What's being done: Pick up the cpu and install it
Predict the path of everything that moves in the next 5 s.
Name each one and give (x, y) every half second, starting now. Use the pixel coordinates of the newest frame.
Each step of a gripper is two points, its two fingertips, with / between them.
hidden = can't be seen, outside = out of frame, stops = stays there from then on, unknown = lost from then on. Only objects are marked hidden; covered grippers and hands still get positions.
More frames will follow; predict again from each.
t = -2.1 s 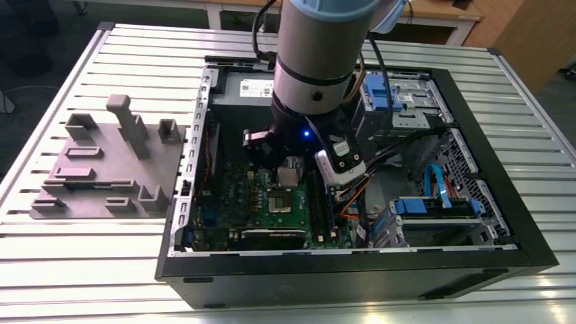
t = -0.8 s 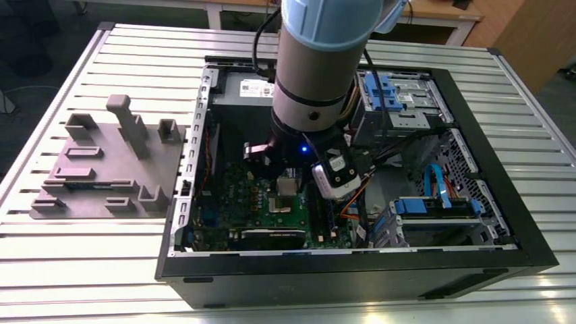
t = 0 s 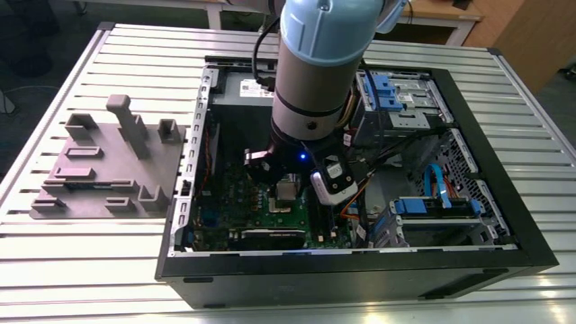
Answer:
silver square CPU: (286, 191) (286, 192) (285, 194) (283, 197) (281, 198) stops
gripper: (299, 194)/(277, 194) (299, 195)/(277, 194) (298, 197)/(276, 197) (296, 200)/(274, 200) (295, 202)/(273, 202) stops

